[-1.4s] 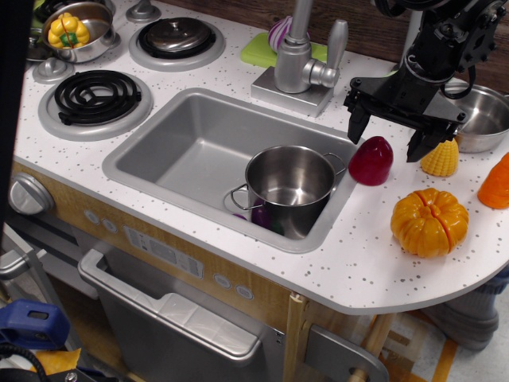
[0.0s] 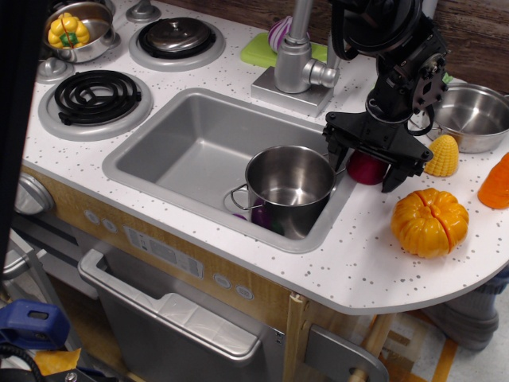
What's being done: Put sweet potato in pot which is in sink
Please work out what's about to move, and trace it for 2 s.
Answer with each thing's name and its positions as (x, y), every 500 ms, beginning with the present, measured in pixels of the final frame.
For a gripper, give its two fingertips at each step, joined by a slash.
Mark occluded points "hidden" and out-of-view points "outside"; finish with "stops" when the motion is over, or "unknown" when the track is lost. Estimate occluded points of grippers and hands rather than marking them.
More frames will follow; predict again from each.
dark red sweet potato: (369, 162) (364, 157) (354, 139) (311, 133) (273, 125)
black robot gripper: (333, 169)/(385, 192) (332, 165)/(377, 185) (327, 146)/(369, 167) (283, 139)/(326, 162) (244, 134)/(287, 154)

